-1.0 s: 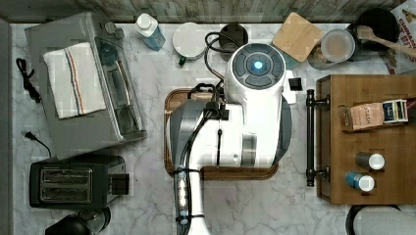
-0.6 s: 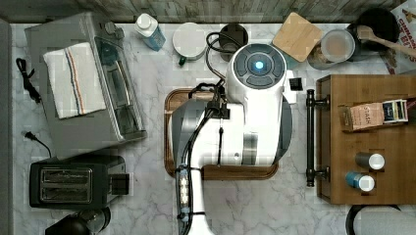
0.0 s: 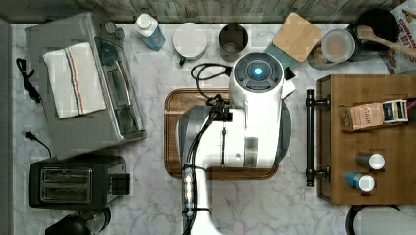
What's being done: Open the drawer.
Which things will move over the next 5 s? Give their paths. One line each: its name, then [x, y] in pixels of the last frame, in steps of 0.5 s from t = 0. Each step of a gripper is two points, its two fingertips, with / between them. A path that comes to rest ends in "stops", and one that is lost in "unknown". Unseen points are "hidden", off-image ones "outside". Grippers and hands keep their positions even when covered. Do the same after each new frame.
wooden drawer with black handle: [358, 139] [358, 139] [358, 139] [358, 139] [358, 139] [358, 139] [358, 139] [358, 139] [357, 139] [355, 139] [337, 139]
gripper: [264, 121]/[232, 115] [285, 119]/[253, 120] [314, 135]/[282, 133] [327, 127]/[295, 128] [322, 128]/[291, 128] [322, 132]/[293, 129] [321, 136]/[293, 132] [317, 139]/[290, 135] [314, 138]/[287, 135] [317, 131]/[290, 128] [298, 128]/[273, 121]

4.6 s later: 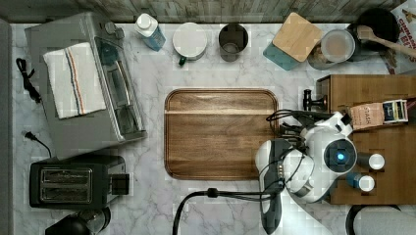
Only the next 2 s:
wooden drawer with black handle: [355, 139] [332, 139] [313, 139] [299, 139] [296, 139]
gripper: [313, 130]/[287, 127] [293, 128]/[268, 121] [261, 129]/[235, 125] [249, 130]/[223, 127] [250, 130]/[224, 128]

